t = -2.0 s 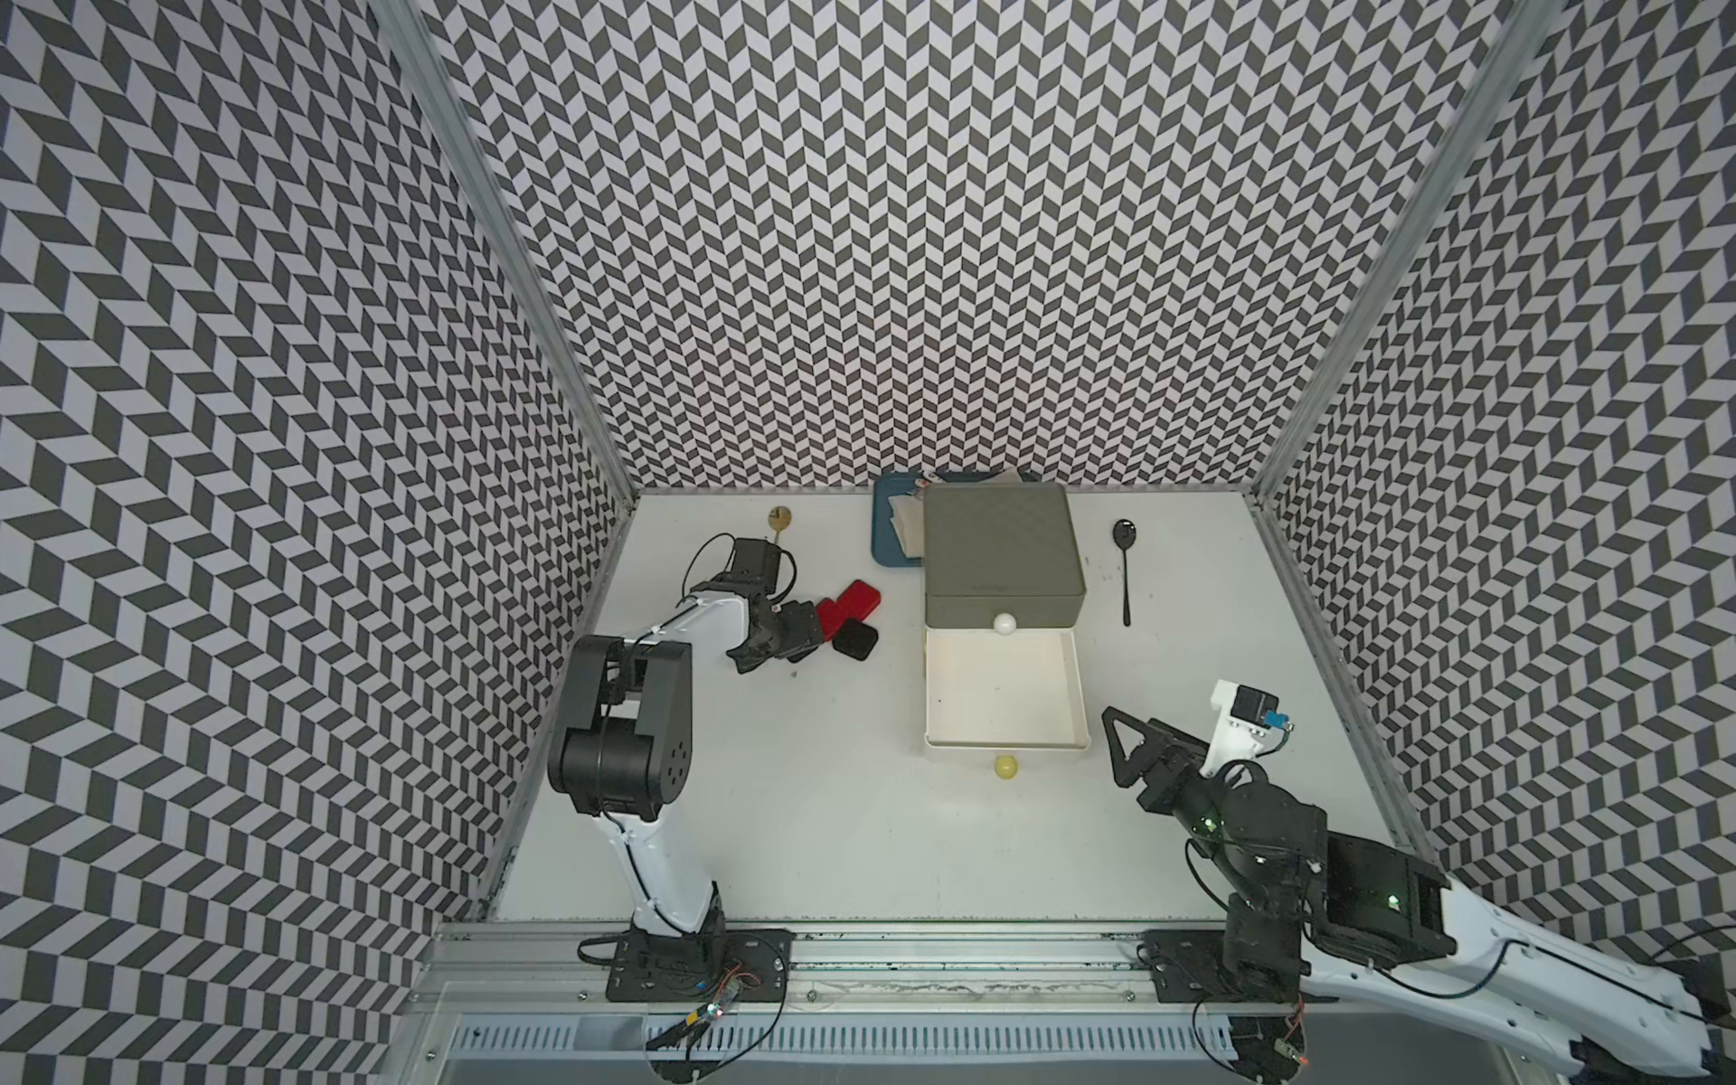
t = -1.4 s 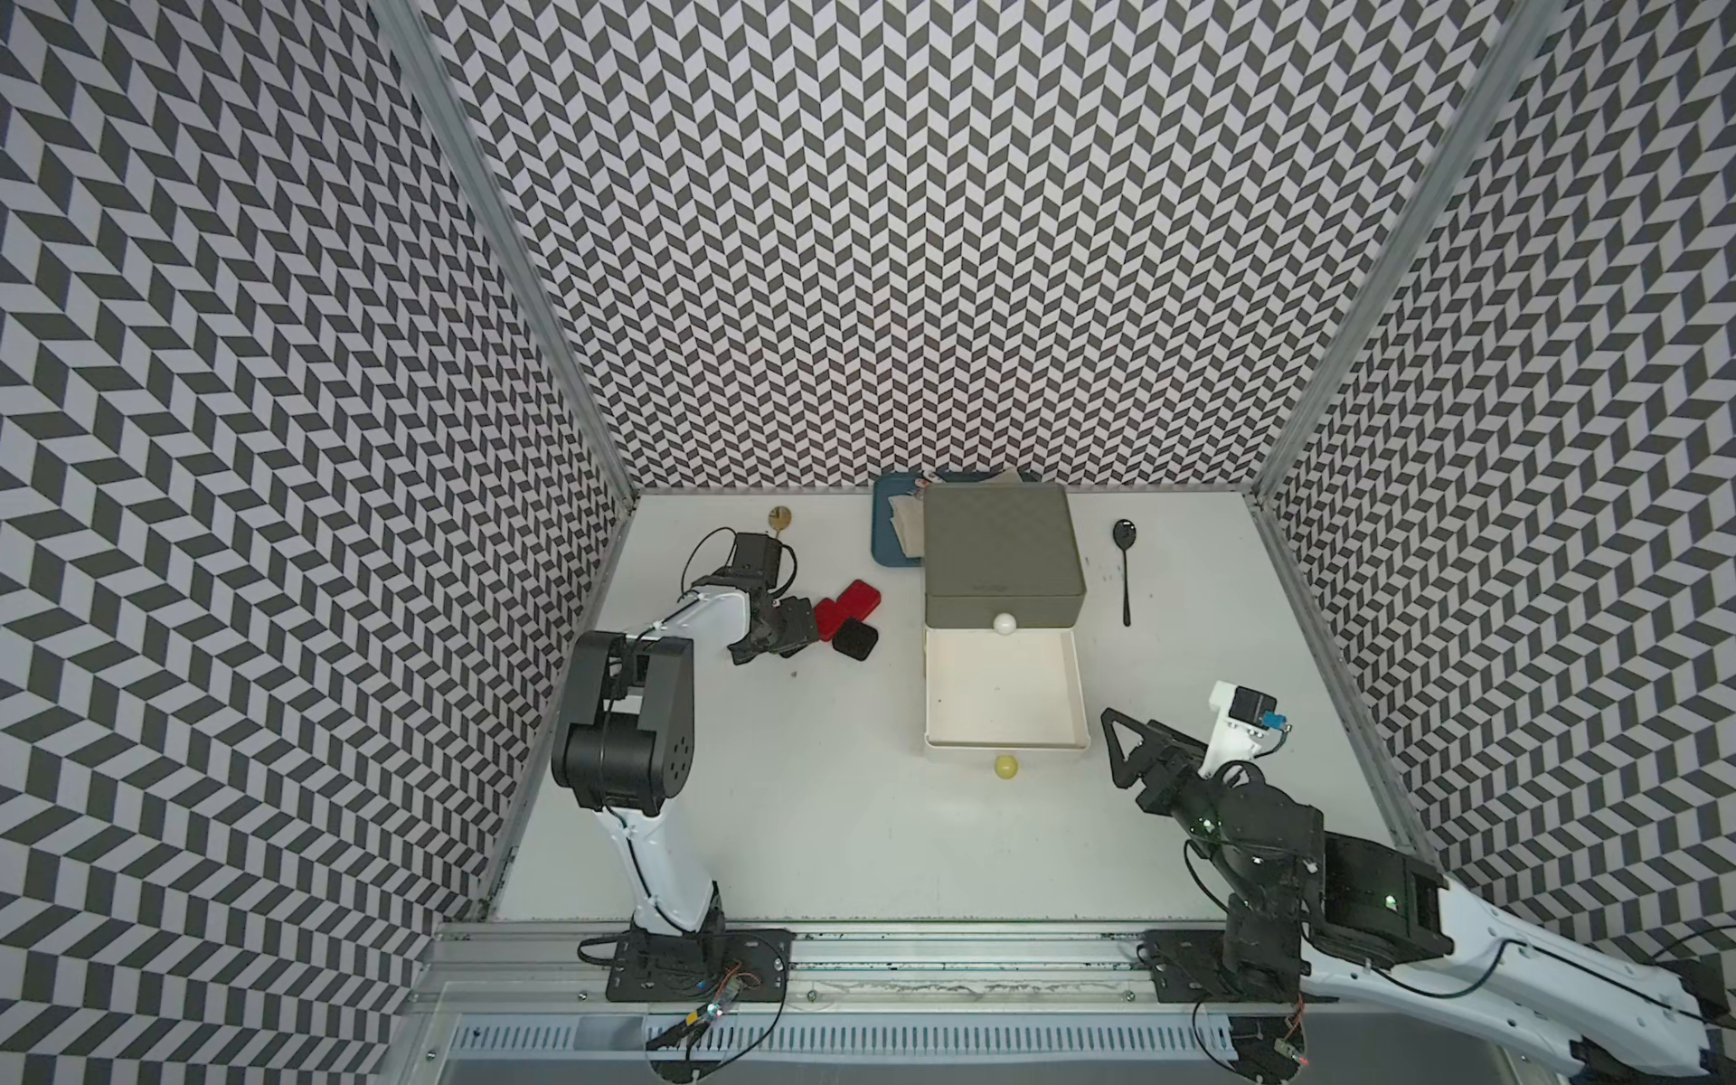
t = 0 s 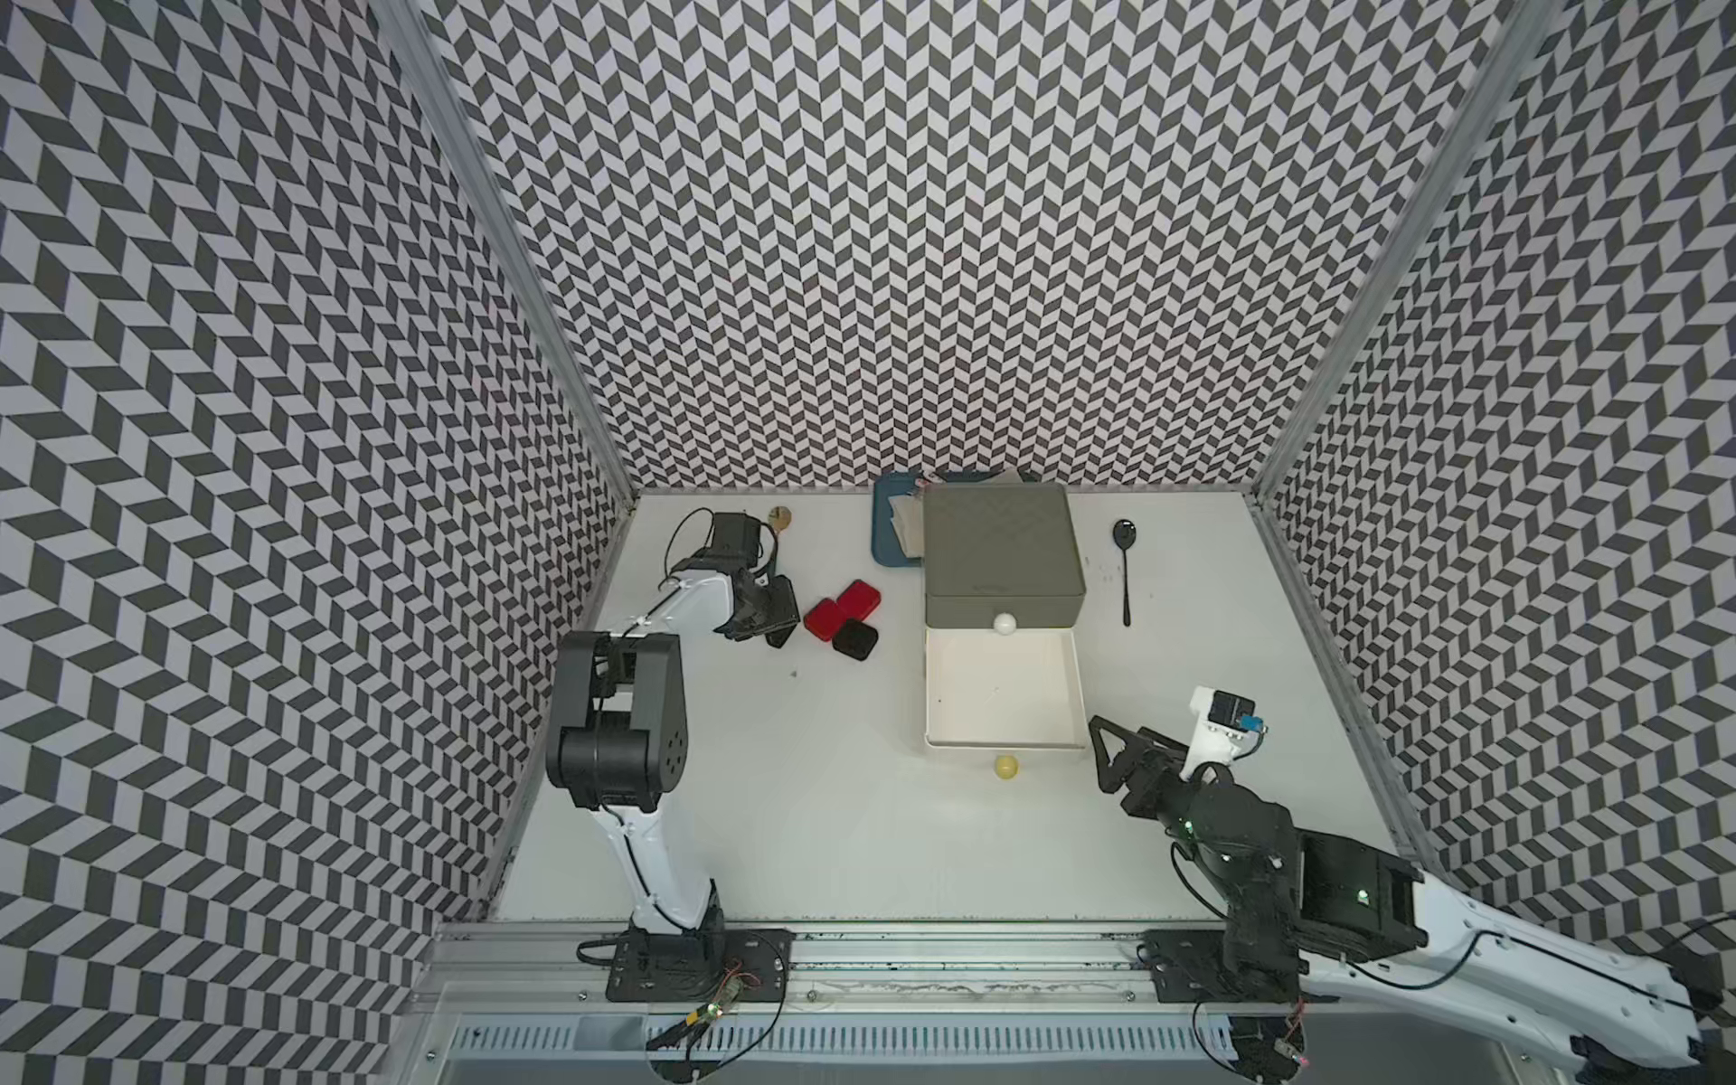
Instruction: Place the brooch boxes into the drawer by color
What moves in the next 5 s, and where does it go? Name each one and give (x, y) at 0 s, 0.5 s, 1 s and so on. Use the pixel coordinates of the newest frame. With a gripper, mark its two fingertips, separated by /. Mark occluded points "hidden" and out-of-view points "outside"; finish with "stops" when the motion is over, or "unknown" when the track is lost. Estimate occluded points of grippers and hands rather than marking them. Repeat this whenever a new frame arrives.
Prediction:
black brooch box: (776, 618) (773, 616) (805, 598) (862, 624) (878, 640) (883, 649) (884, 651) (887, 656) (948, 630) (972, 657) (969, 682)
robot's left gripper: (764, 623)/(796, 613) (772, 623)/(786, 619) (811, 565)/(824, 566) (852, 602)/(853, 615) (865, 626)/(862, 640) (869, 631)/(866, 646) (872, 633)/(869, 647) (874, 636)/(870, 649) (865, 593)/(866, 640) (767, 566)/(825, 571) (756, 575)/(817, 579)
robot's right gripper: (1091, 722)/(1137, 733) (1083, 721)/(1132, 731) (1087, 609)/(1145, 604) (928, 638)/(963, 597) (908, 655)/(922, 613) (892, 650)/(905, 610) (889, 643)/(901, 601) (899, 649)/(902, 636) (931, 628)/(936, 618) (987, 659)/(996, 659) (974, 679)/(983, 681)

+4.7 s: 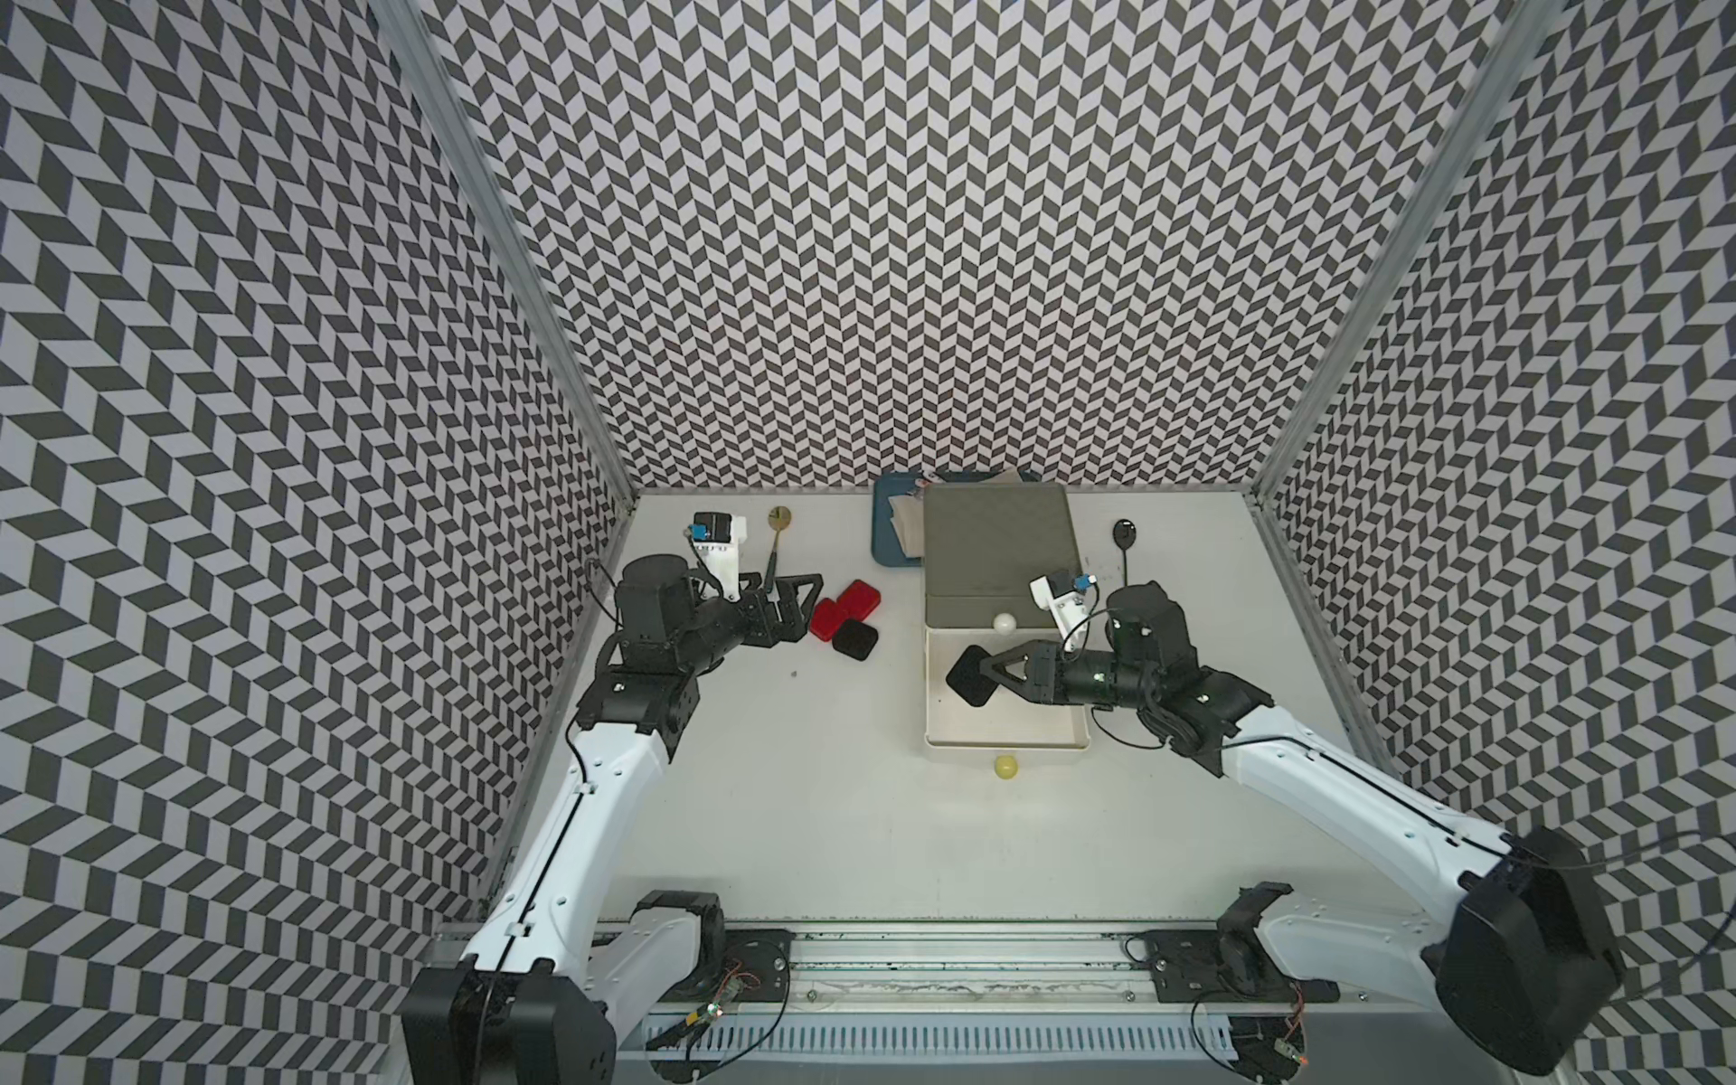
robot's left gripper: (761, 576)/(821, 580) (756, 576)/(817, 579) (758, 580)/(819, 583) (762, 593)/(820, 592) (805, 642)/(858, 633) (815, 638)/(868, 621) (828, 639)/(883, 620) (842, 636)/(881, 625) (855, 629)/(879, 624) (840, 650)/(882, 645) (836, 654)/(888, 648)
robot's right gripper: (982, 667)/(991, 668) (969, 684)/(979, 686) (959, 679)/(992, 680) (987, 651)/(1032, 647) (1043, 625)/(1095, 620) (1040, 645)/(1095, 640) (1043, 656)/(1101, 649) stops

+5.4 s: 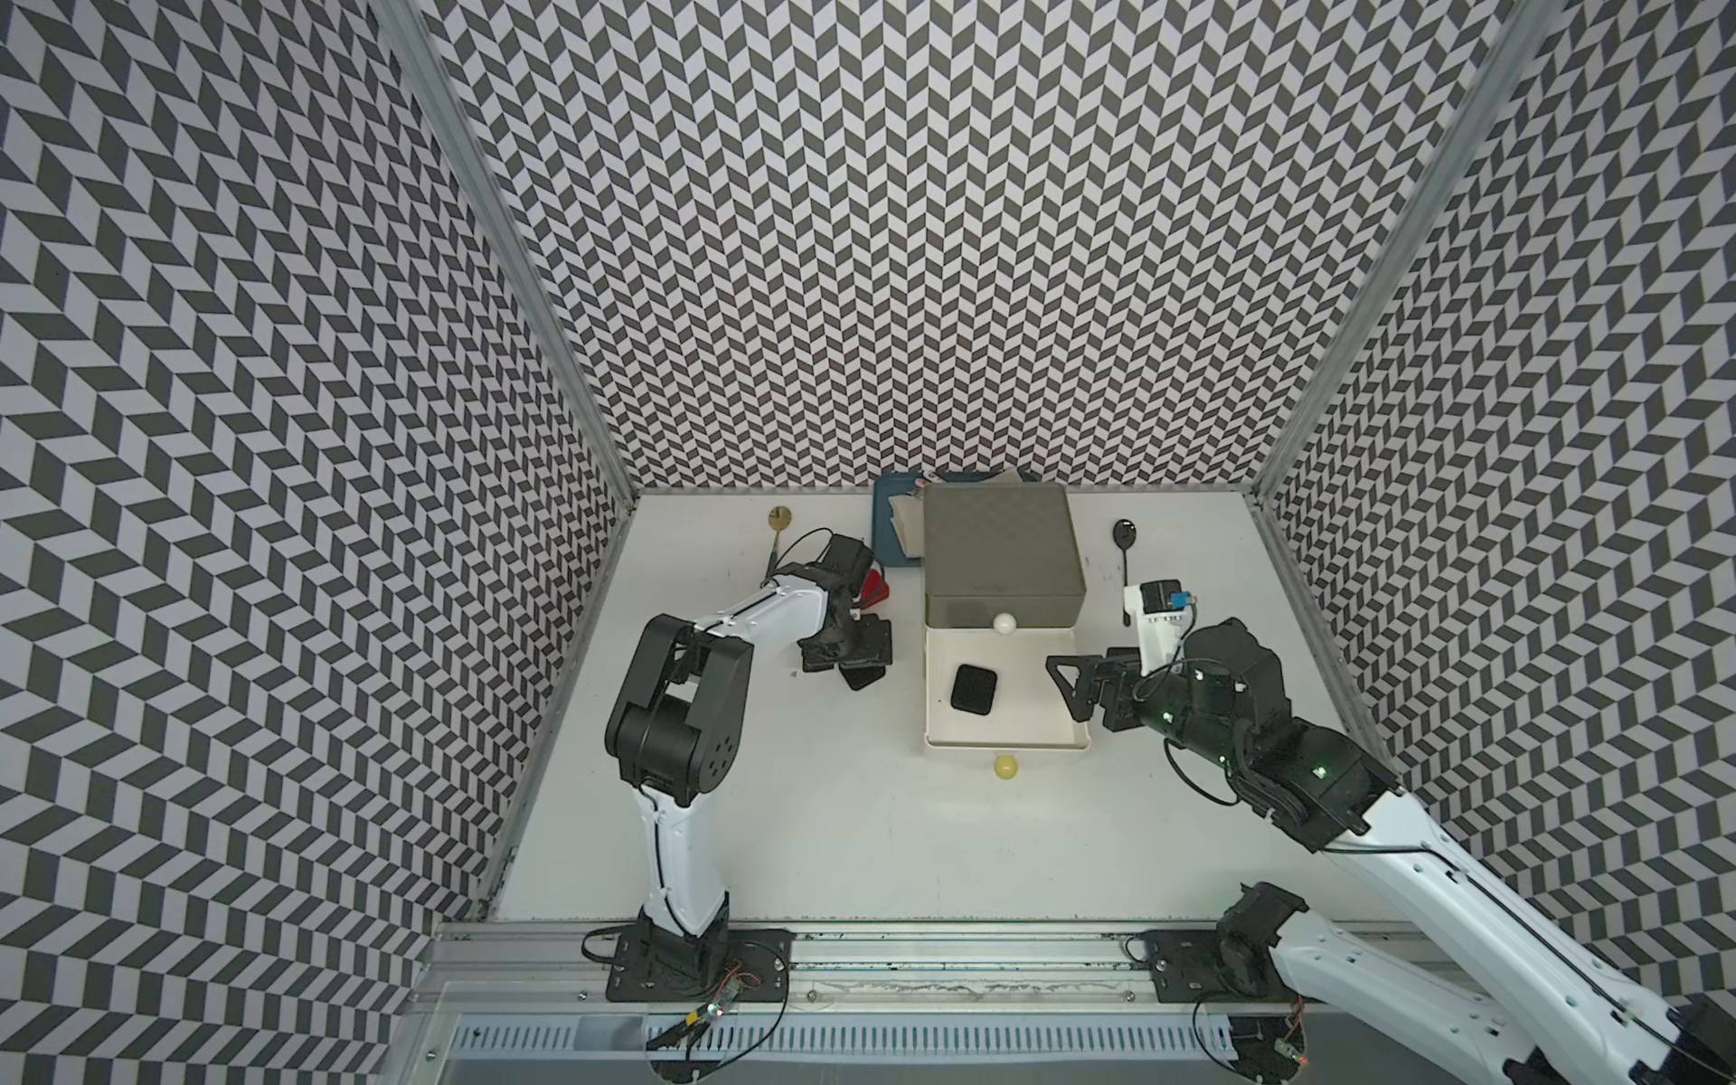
black brooch box: (863, 670) (865, 670) (865, 667) (861, 639) (849, 575) (887, 600) (903, 615) (908, 623) (932, 636) (1017, 669) (1024, 690)
robot's left gripper: (835, 664)/(888, 660) (843, 674)/(897, 673) (844, 672)/(888, 672) (826, 654)/(870, 656) (830, 580)/(875, 596) (872, 598)/(913, 636) (880, 602)/(922, 642) (889, 607)/(930, 648) (883, 598)/(944, 655) (820, 561)/(890, 586) (792, 570)/(861, 586)
robot's right gripper: (1048, 662)/(1106, 654) (1045, 663)/(1103, 655) (1043, 663)/(1101, 655) (1038, 668)/(1094, 659) (995, 642)/(1035, 623) (957, 591)/(993, 570) (904, 622)/(944, 602) (907, 609)/(924, 602) (931, 618)/(944, 613) (1022, 666)/(1036, 664) (1026, 676)/(1041, 676)

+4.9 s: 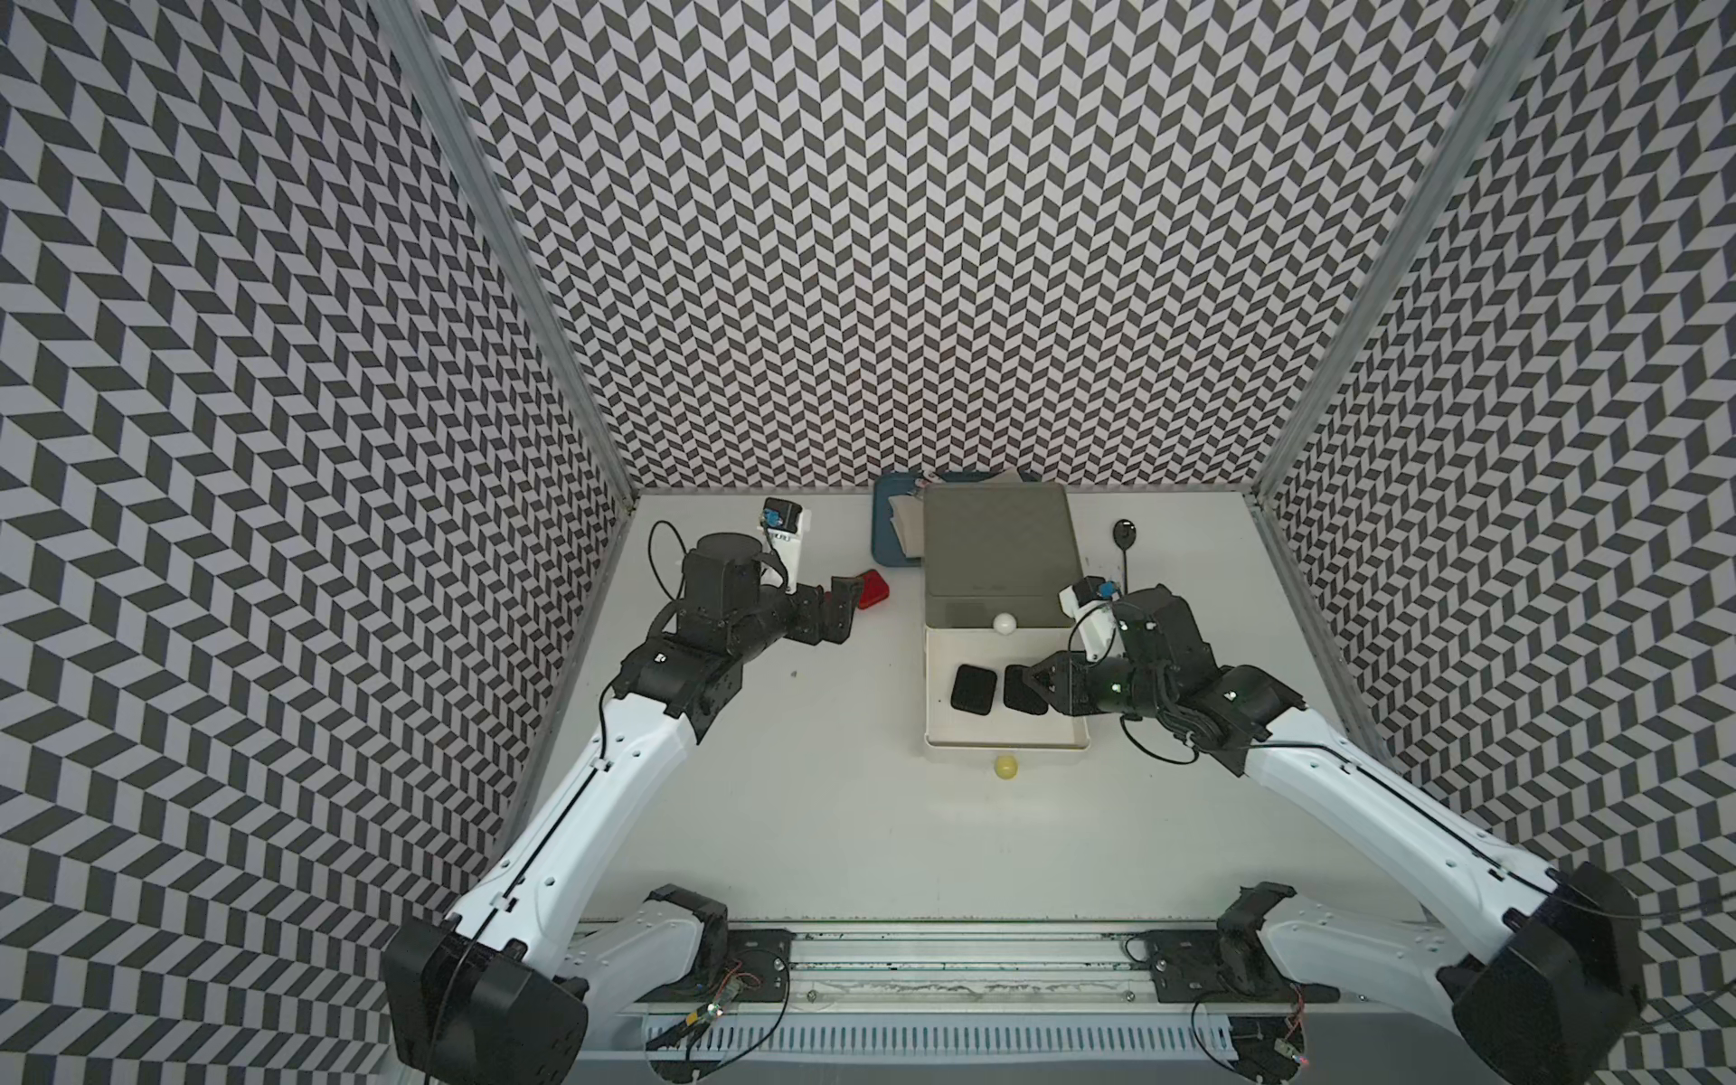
black brooch box: (974, 689) (974, 689) (974, 689) (974, 689) (974, 689) (974, 689) (974, 687) (978, 665) (972, 629) hidden hidden
black brooch box: (1025, 689) (1021, 696) (1027, 703) (1036, 709) (1042, 713) (1042, 713) (1042, 709) (1044, 680) (1037, 645) hidden hidden
white drawer with yellow knob: (1004, 692) (1004, 692) (1004, 692) (1004, 692) (1004, 692) (1004, 692) (1004, 690) (1006, 668) (1001, 637) (998, 620) (996, 613)
robot's left gripper: (792, 569)/(861, 584) (794, 578)/(862, 594) (795, 583)/(862, 599) (797, 592)/(863, 607) (783, 604)/(849, 610) (777, 612)/(842, 614) (772, 621)/(837, 622) (770, 625)/(834, 625) stops
robot's right gripper: (1026, 675)/(1041, 675) (1018, 684)/(1032, 684) (1022, 679)/(1056, 678) (1036, 651)/(1080, 646) (1022, 743)/(1044, 735) (1013, 789)/(1045, 783) (992, 770)/(1032, 764) (1002, 734)/(1042, 730) (989, 687)/(1027, 684) (980, 666)/(1016, 663) (981, 663)/(1015, 660)

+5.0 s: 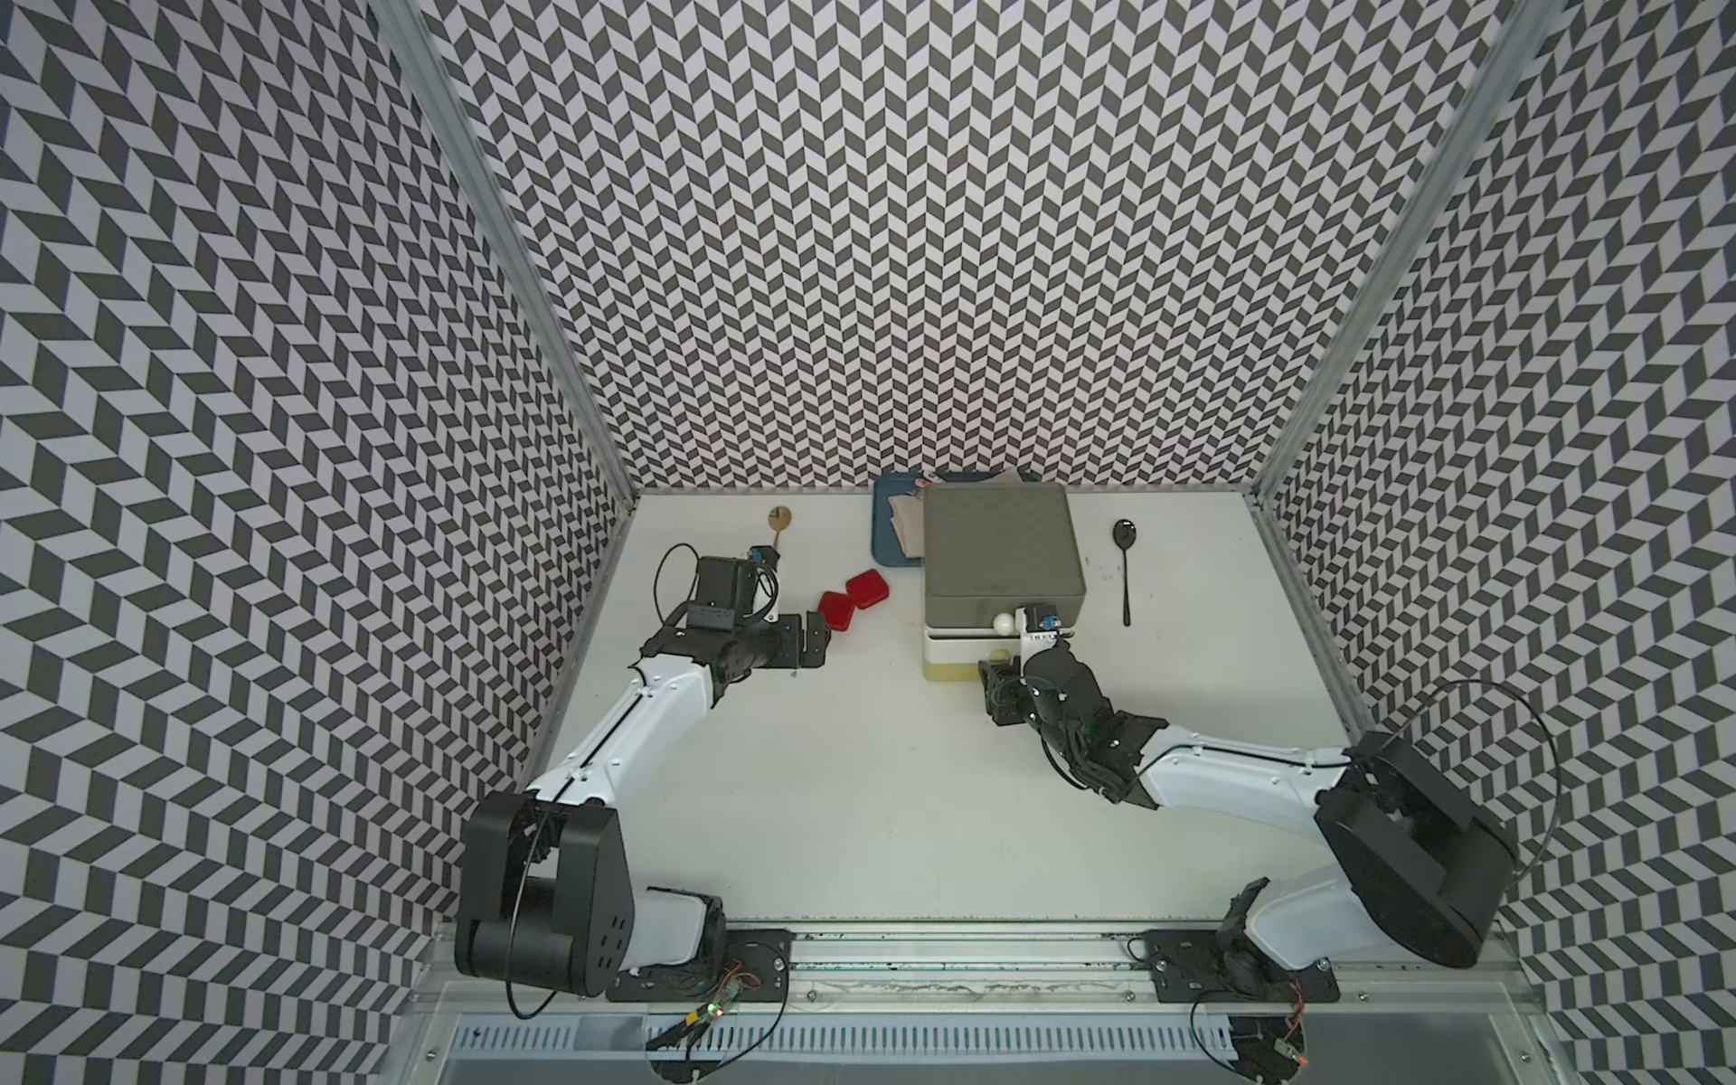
yellow drawer with gray knob: (993, 632) (993, 632) (993, 632) (993, 632) (993, 632) (993, 632) (992, 639) (990, 657) stops
robot's right gripper: (981, 663)/(1015, 660) (980, 657)/(1017, 655) (996, 670)/(1041, 668) (1006, 698)/(1045, 698) (977, 710)/(1022, 703) (971, 686)/(1003, 682) (981, 684)/(999, 682) (979, 739)/(996, 734) (985, 762)/(1016, 753) (1076, 641)/(1131, 648) (1077, 681)/(1111, 684)

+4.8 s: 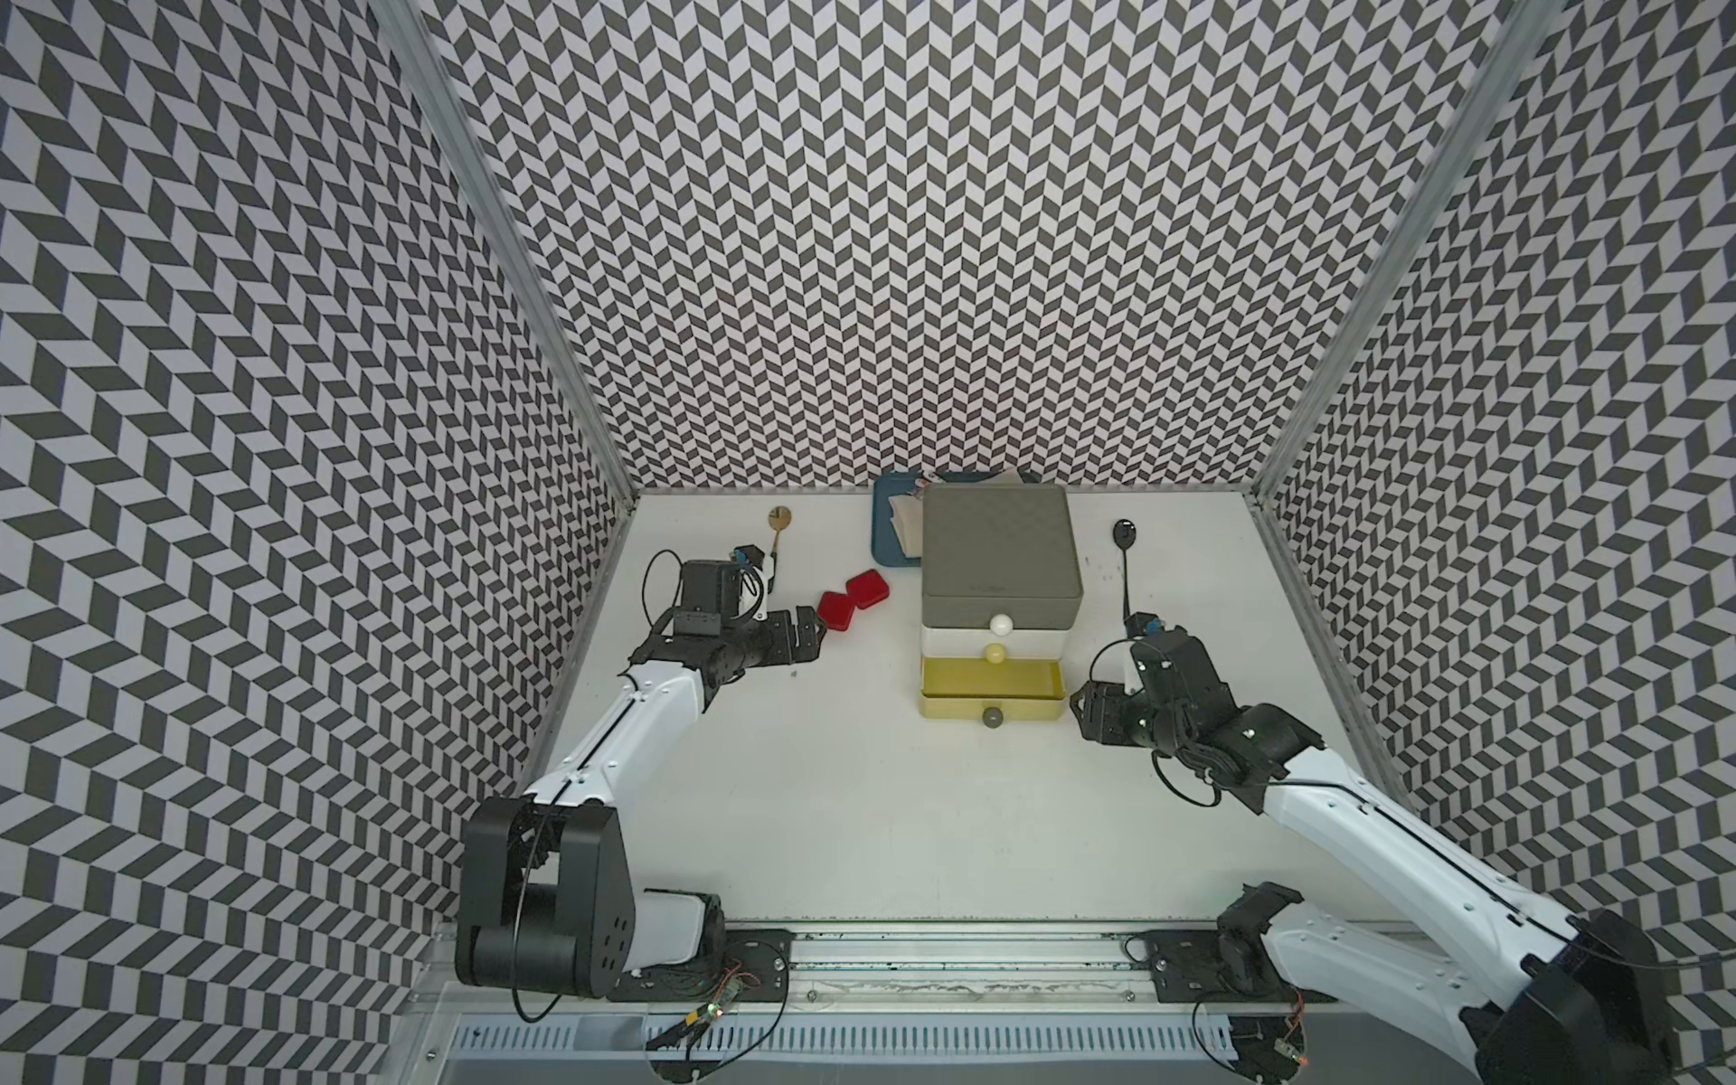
yellow drawer with gray knob: (990, 667) (990, 667) (990, 667) (990, 667) (990, 667) (990, 667) (992, 667) (995, 686) (997, 698) stops
robot's left gripper: (763, 633)/(824, 627) (764, 634)/(824, 627) (764, 634)/(824, 627) (764, 634)/(824, 627) (764, 634)/(824, 627) (763, 634)/(823, 627) (763, 634)/(823, 628) (762, 635)/(822, 629) (764, 641)/(823, 634) (769, 623)/(828, 613) (796, 614)/(852, 609)
robot's right gripper: (1073, 700)/(1116, 703) (1066, 678)/(1092, 680) (1069, 679)/(1093, 684) (1063, 672)/(1088, 676) (1046, 681)/(1067, 684) (1044, 690)/(1065, 694) (1059, 684)/(1063, 684) (1064, 702)/(1069, 703) (1068, 726)/(1072, 727) (1051, 719)/(1085, 723) (1055, 698)/(1095, 700)

